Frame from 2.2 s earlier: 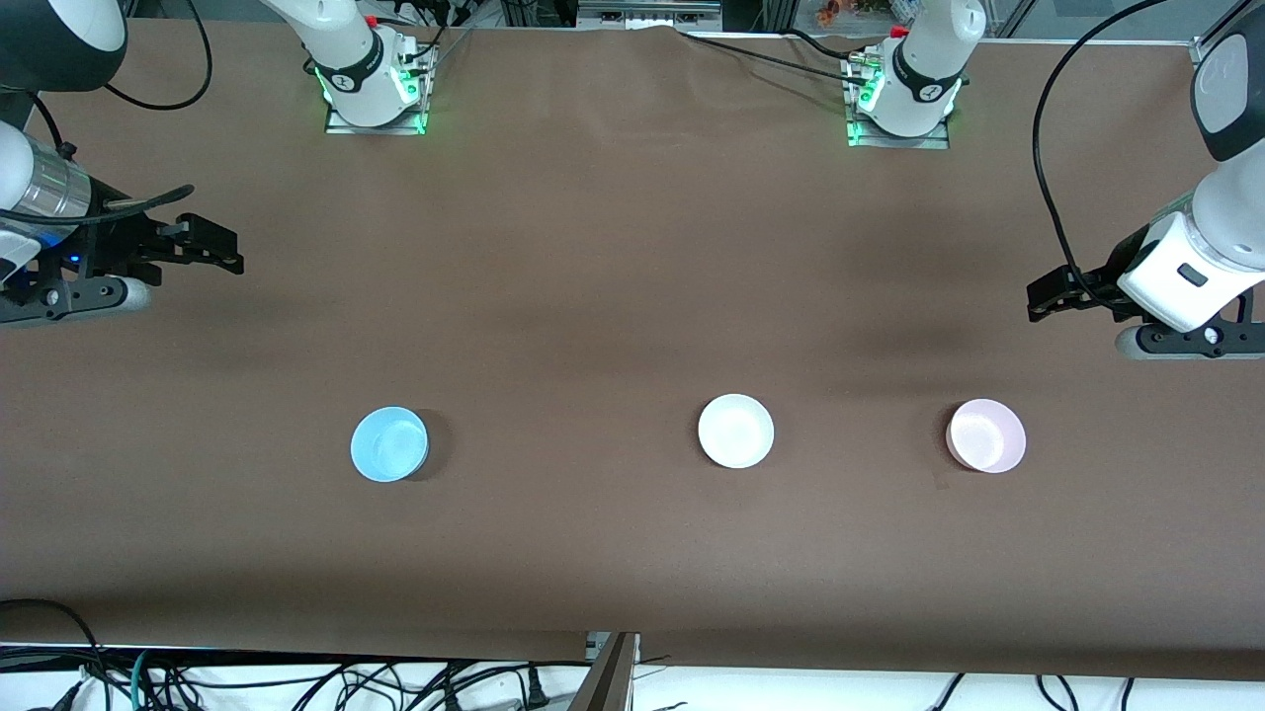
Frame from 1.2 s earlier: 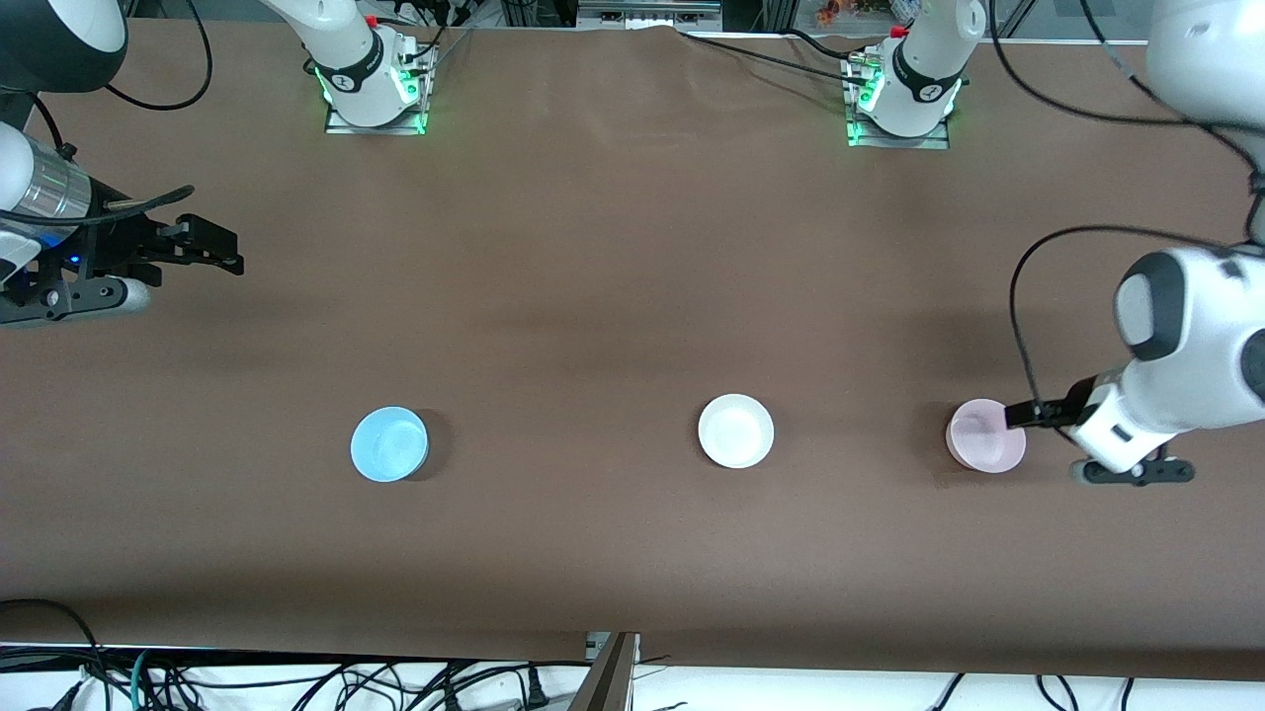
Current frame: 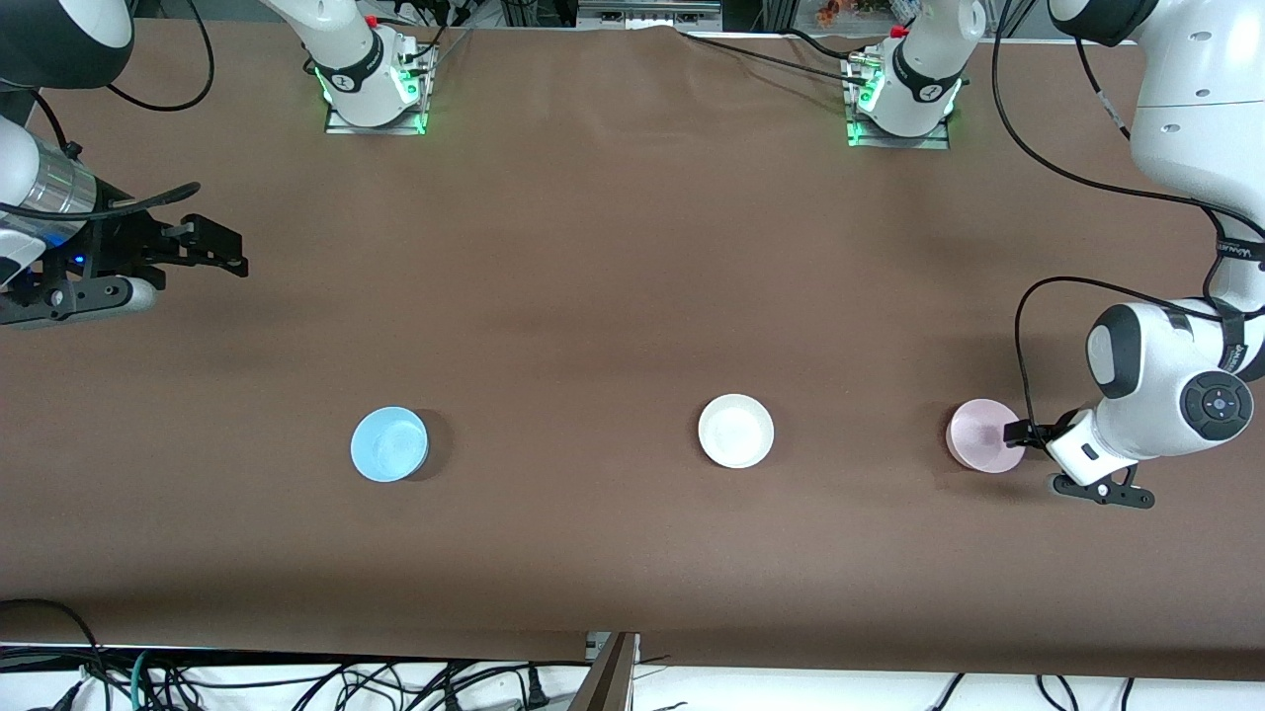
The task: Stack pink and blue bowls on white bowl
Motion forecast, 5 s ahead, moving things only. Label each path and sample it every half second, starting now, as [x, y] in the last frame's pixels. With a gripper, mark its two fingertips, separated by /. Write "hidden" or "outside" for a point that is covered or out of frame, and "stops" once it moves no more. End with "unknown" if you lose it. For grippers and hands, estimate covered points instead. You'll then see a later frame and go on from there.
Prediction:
pink bowl: [984, 434] [984, 434] [984, 434] [984, 434] [963, 429] [886, 417] [800, 405] [761, 411] [745, 425] [737, 433] [732, 431]
robot's left gripper: [1011, 442]/[1068, 452] [1002, 435]/[1056, 444] [1006, 437]/[1041, 443] [1014, 440]/[1018, 440] [1003, 433]/[1005, 433] [920, 408]/[922, 407] [814, 388]/[816, 387] [782, 392]/[783, 391] [770, 405]/[772, 404] [763, 412]/[765, 411] [754, 411]/[756, 410]
robot's right gripper: [166, 282]/[241, 270] [165, 282]/[241, 271] [164, 285]/[239, 274] [179, 297]/[252, 287] [192, 307]/[262, 297] [196, 333]/[265, 315] [192, 340]/[262, 327] [213, 362]/[279, 352] [279, 426]/[337, 417] [314, 443]/[364, 437] [337, 446]/[372, 442]

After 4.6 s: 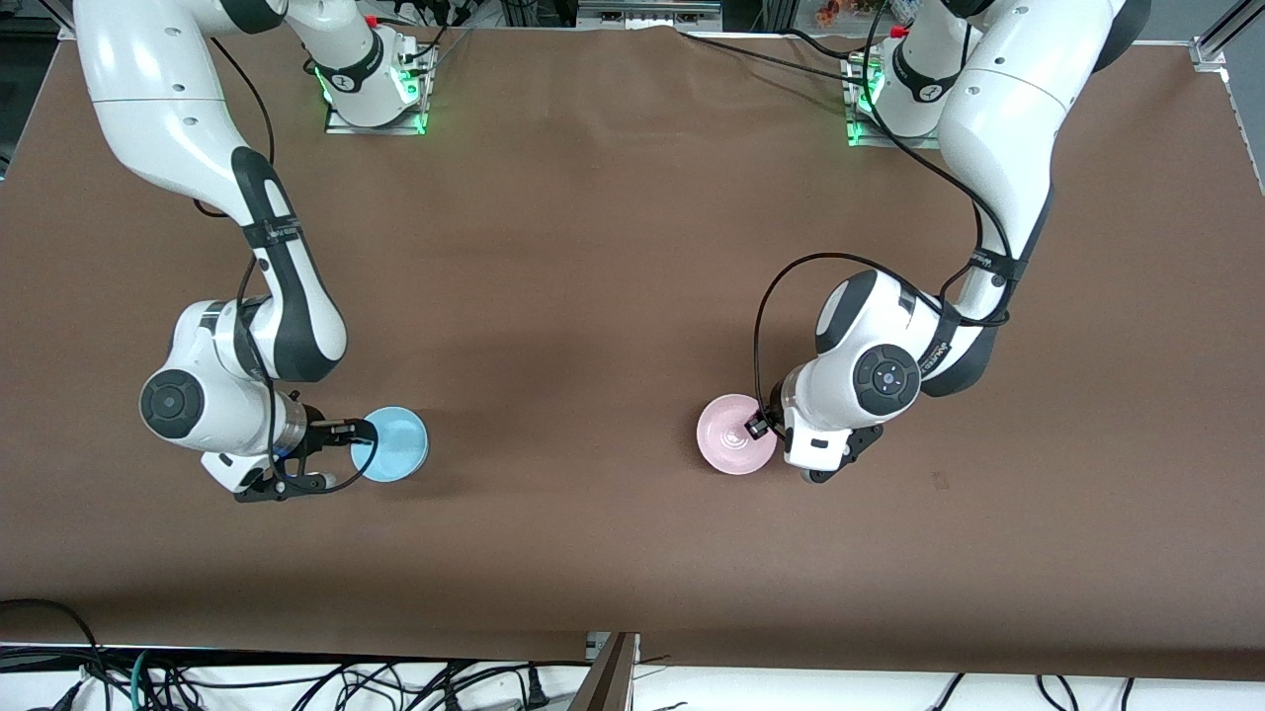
blue bowl: [389, 444] [389, 444] [389, 443] [393, 438] [431, 437] [463, 439] [567, 437] [678, 449] [742, 439] stops
robot's left gripper: [760, 413]/[761, 412] [755, 411]/[756, 410] [754, 423]/[773, 409] [767, 443]/[807, 416] [769, 448]/[809, 422] [804, 410]/[853, 381] [1076, 379]/[1140, 376] [1083, 367]/[1154, 374] [1050, 320]/[1124, 326] [1052, 320]/[1128, 326] [1071, 325]/[1142, 326]
robot's right gripper: [318, 444]/[366, 438] [340, 446]/[372, 442] [348, 445]/[366, 443] [357, 445]/[359, 445] [402, 438]/[403, 438] [426, 435]/[427, 435] [538, 421]/[540, 422] [660, 433]/[661, 435] [727, 418]/[728, 419] stops

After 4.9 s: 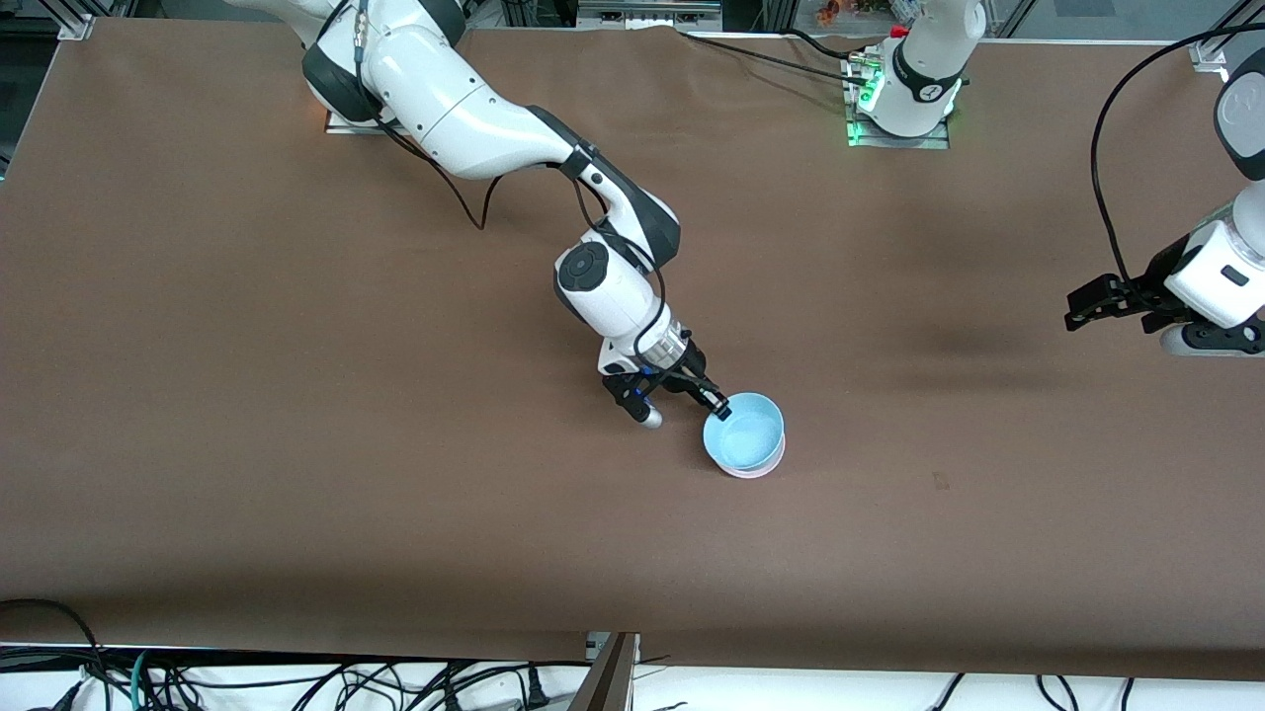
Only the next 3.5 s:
robot's right gripper: [724, 415]/[725, 415] [722, 414]/[723, 415] [721, 414]/[722, 415] [717, 411]/[728, 420] [716, 409]/[735, 425] [612, 409]/[662, 435] [406, 369]/[471, 375] [213, 281]/[288, 270]

